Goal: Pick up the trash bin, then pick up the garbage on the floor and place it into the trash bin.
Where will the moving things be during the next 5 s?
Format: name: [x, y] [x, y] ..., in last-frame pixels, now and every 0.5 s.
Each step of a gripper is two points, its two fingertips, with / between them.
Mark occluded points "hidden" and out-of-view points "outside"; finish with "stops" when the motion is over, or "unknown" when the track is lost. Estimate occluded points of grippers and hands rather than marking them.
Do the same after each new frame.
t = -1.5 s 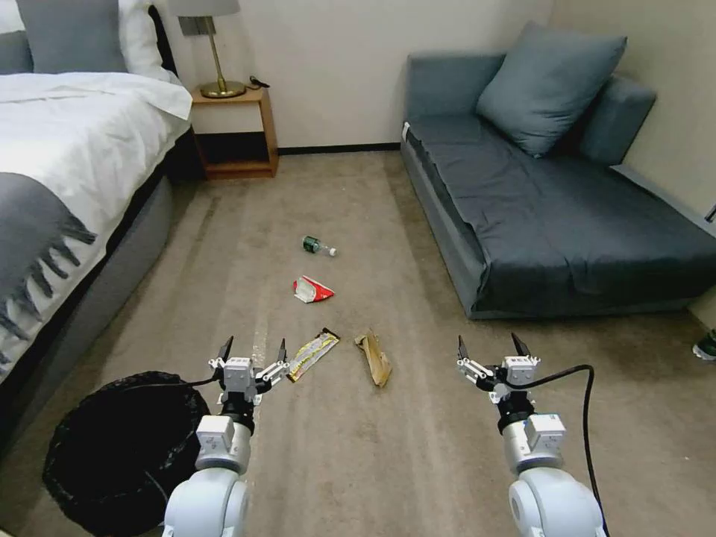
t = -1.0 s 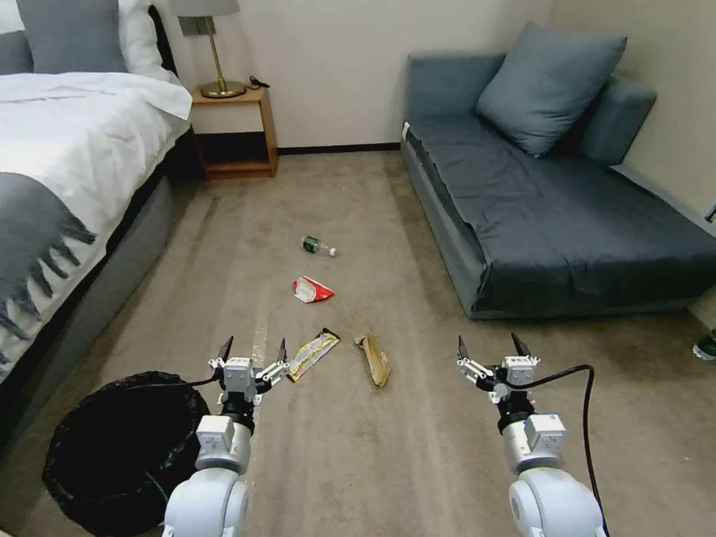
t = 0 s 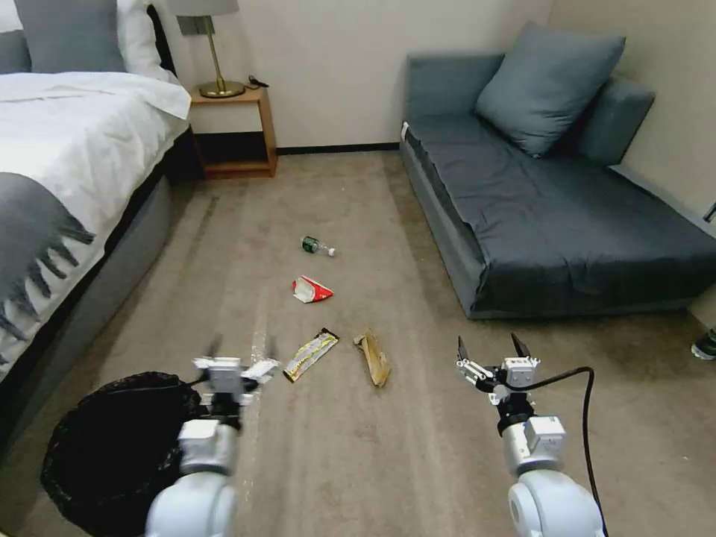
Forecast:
trash bin with black liner: [130, 454] [130, 454] [130, 454] [130, 454] [130, 454] [130, 454] [130, 454] [131, 454] [136, 452] [140, 422] [136, 417]
robot's left gripper: [221, 336]/[273, 338] [166, 329]/[228, 327] [173, 334]/[232, 338] [76, 369]/[141, 364] [6, 401]/[78, 393] [62, 419]/[118, 412] [62, 429]/[110, 420] [83, 432]/[100, 429] [90, 428]/[100, 426] [91, 409]/[92, 408] [62, 394]/[64, 394]
robot's right gripper: [514, 337]/[461, 339] [495, 353]/[434, 354] [501, 355]/[443, 351] [509, 359]/[454, 354] [512, 358]/[458, 352] [523, 363]/[468, 357] [521, 367]/[466, 360] [527, 364]/[471, 357] [522, 366]/[467, 360] [521, 369]/[466, 362] [508, 370]/[453, 367]

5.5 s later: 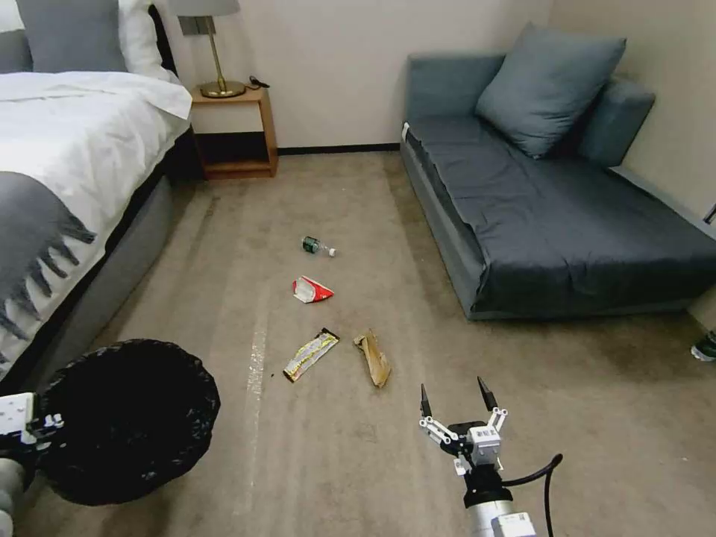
trash bin with black liner: [129, 422] [130, 423] [120, 421] [125, 430] [130, 440] [136, 439] [134, 437] [138, 436] [142, 434] [151, 435] [154, 433]
brown paper bag: [375, 358] [375, 376] [377, 440] [378, 451] [378, 462] [378, 462] [378, 462] [319, 405] [259, 347] [174, 353] [141, 383]
yellow and silver wrapper: [312, 355] [309, 370] [301, 431] [299, 443] [298, 455] stops
red and white paper bag: [312, 290] [309, 300] [303, 340] [302, 348] [301, 357] stops
plastic bottle with green label: [318, 246] [315, 255] [311, 284] [310, 290] stops
robot's left gripper: [56, 405]/[58, 404] [59, 405]/[61, 405] [52, 407]/[54, 407] [55, 415]/[56, 414] [62, 424]/[64, 423] [68, 422]/[70, 422] [67, 420]/[68, 420] [63, 417]/[65, 416] [72, 418]/[74, 418] [86, 418]/[88, 418] [90, 417]/[91, 417]
robot's right gripper: [478, 381]/[423, 388] [470, 388]/[416, 397] [464, 404]/[413, 413] [403, 422]/[362, 440] [401, 437]/[367, 456] [391, 445]/[369, 458] [382, 450]/[378, 452] [377, 420]/[377, 420] [291, 329]/[291, 329] [170, 346]/[170, 346] [149, 362]/[142, 367]

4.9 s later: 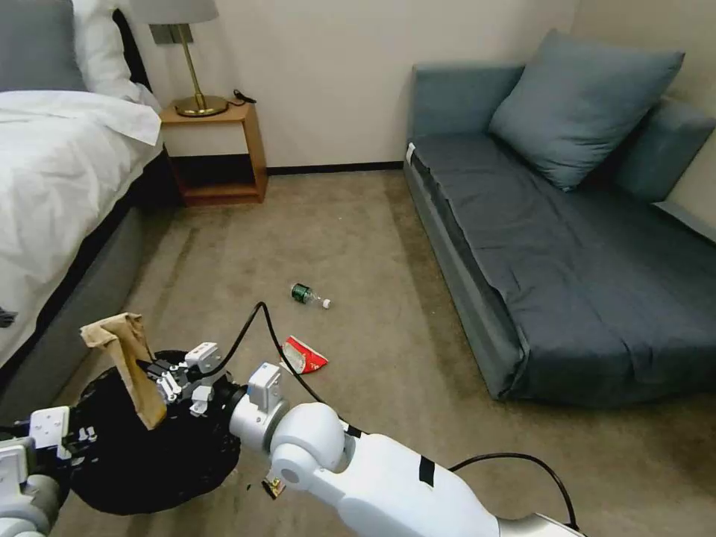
trash bin with black liner: [153, 433] [156, 435] [142, 430] [129, 424] [122, 418] [121, 415] [114, 415] [111, 415] [113, 420] [119, 423] [130, 424]
brown paper bag: [131, 367] [183, 446] [171, 440] [159, 434] [155, 428] [155, 424] [149, 423] [147, 423] [148, 426] [155, 429] [167, 431]
yellow and silver wrapper: [298, 455] [298, 455] [298, 455] [298, 455] [298, 455] [297, 455] [296, 454] [297, 451] [302, 412] [245, 377] [147, 361]
robot's left gripper: [89, 416]/[91, 416] [90, 419]/[92, 418] [66, 420]/[68, 419] [50, 418]/[52, 418] [46, 411]/[48, 410] [42, 406]/[44, 405] [33, 408]/[35, 407] [33, 408]/[35, 407] [33, 413]/[35, 413] [47, 419]/[49, 418] [59, 418]/[61, 417]
robot's right gripper: [143, 362]/[143, 363] [175, 358]/[145, 378] [298, 368]/[262, 405] [329, 426]/[311, 472] [315, 432]/[315, 479] [294, 428]/[294, 473] [298, 442]/[299, 463] [303, 451]/[303, 452] [305, 425]/[305, 425] [296, 344]/[296, 344] [170, 370]/[170, 370]

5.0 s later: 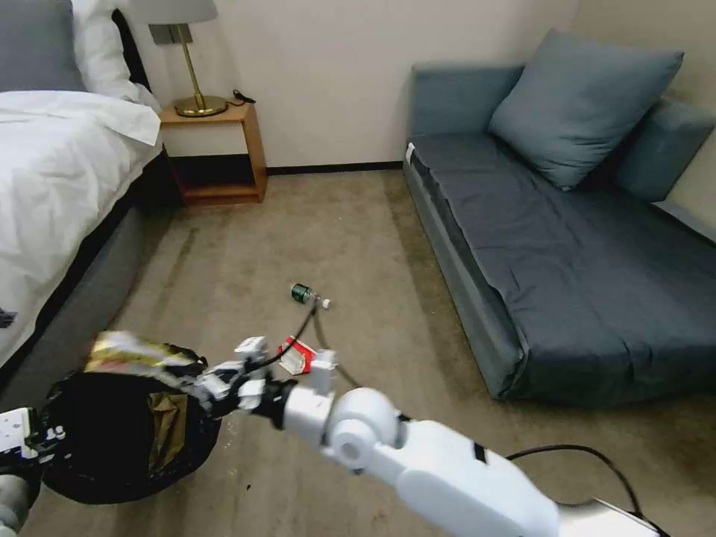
trash bin with black liner: [130, 424] [138, 418] [140, 416] [139, 415] [139, 415] [136, 418] [134, 416] [132, 410] [126, 408] [121, 410] [113, 422]
brown paper bag: [167, 431] [174, 433] [179, 430] [177, 424] [176, 422] [173, 423] [169, 419] [167, 413] [163, 412] [157, 413] [146, 424]
yellow and silver wrapper: [147, 361] [83, 367] [143, 398] [150, 401] [153, 403] [151, 405] [153, 431] [154, 435] [150, 434] [143, 436] [131, 447]
red and white paper bag: [301, 357] [301, 357] [301, 357] [301, 357] [301, 357] [301, 357] [300, 363] [297, 381] [293, 413] [288, 458] [286, 477]
plastic bottle with green label: [309, 295] [309, 295] [309, 295] [309, 295] [309, 295] [309, 295] [308, 300] [306, 314] [303, 336] [300, 367] [299, 379]
robot's left gripper: [59, 418]/[61, 417] [66, 413]/[67, 412] [68, 410]/[70, 409] [67, 410]/[68, 410] [67, 413]/[69, 412] [63, 417]/[65, 416] [60, 415]/[62, 414] [58, 406]/[60, 406] [52, 407]/[54, 406] [44, 411]/[45, 410] [34, 422]/[36, 422]
robot's right gripper: [170, 370]/[170, 370] [113, 374]/[112, 374] [130, 370]/[113, 380] [219, 327]/[179, 362] [368, 296]/[327, 322] [429, 322]/[384, 342] [412, 326]/[368, 349] [399, 328]/[356, 355] [384, 338]/[344, 367] [373, 347]/[334, 378] [338, 382]/[305, 418]

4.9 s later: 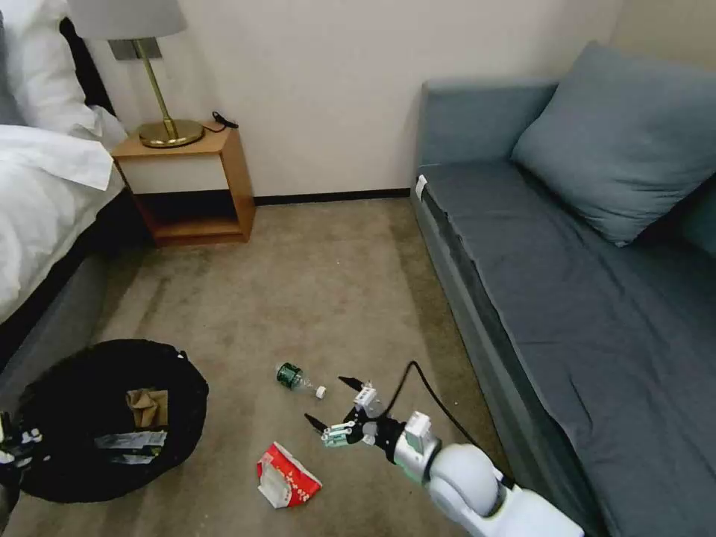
trash bin with black liner: [113, 421] [115, 427] [115, 431] [111, 432] [106, 434] [109, 432] [110, 431] [117, 429] [119, 428] stops
brown paper bag: [145, 423] [148, 426] [148, 428] [145, 430] [142, 431] [144, 428] [147, 428] [154, 426] [158, 427] stops
yellow and silver wrapper: [131, 446] [132, 451] [132, 453] [129, 455] [126, 456] [130, 454] [133, 453] [139, 452] [144, 452] stops
red and white paper bag: [286, 477] [286, 477] [286, 477] [286, 477] [286, 477] [284, 475] [289, 431] [267, 351] [129, 357] [107, 392] [120, 428]
robot's left gripper: [33, 420]/[35, 419] [35, 426]/[37, 425] [34, 429]/[36, 428] [25, 435]/[27, 435] [24, 435]/[26, 434] [28, 433]/[30, 432] [30, 432]/[32, 431] [40, 429]/[42, 429] [43, 431]/[45, 430] [46, 430]/[48, 429] [48, 428]/[50, 427]
robot's right gripper: [342, 378]/[309, 415] [311, 420]/[284, 457] [294, 443]/[270, 486] [284, 452]/[261, 496] [275, 466]/[262, 492] [277, 473]/[277, 474] [279, 438]/[279, 438] [276, 334]/[276, 334] [126, 348]/[126, 348] [93, 375]/[86, 380] [163, 344]/[127, 370]

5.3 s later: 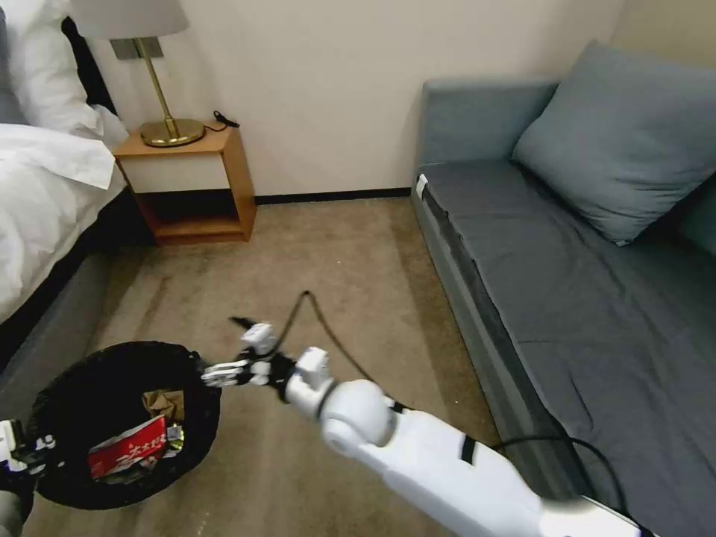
trash bin with black liner: [124, 425] [124, 424] [124, 422] [124, 418] [120, 420] [110, 433] stops
brown paper bag: [162, 423] [162, 422] [161, 420] [160, 417] [157, 418] [148, 427] stops
yellow and silver wrapper: [147, 450] [147, 448] [146, 447] [145, 444] [142, 445] [134, 455] stops
red and white paper bag: [128, 450] [128, 448] [128, 447] [128, 444] [124, 446] [114, 458] stops
plastic bottle with green label: hidden hidden [297, 387] [292, 417] [284, 464] [284, 464] [284, 464] [284, 467] [285, 468] [286, 428] [288, 373]
robot's left gripper: [49, 427]/[51, 426] [48, 426]/[50, 425] [49, 424]/[50, 423] [48, 421]/[50, 420] [45, 424]/[47, 423] [33, 434]/[35, 433] [26, 440]/[28, 440] stops
robot's right gripper: [242, 316]/[200, 353] [343, 319]/[303, 348] [349, 358]/[310, 390] [339, 377]/[303, 413] [329, 396]/[297, 434] [298, 417]/[272, 456] [279, 438]/[254, 481] [279, 455]/[261, 489] [273, 465]/[266, 478] [277, 438]/[272, 444] [280, 348]/[273, 352]

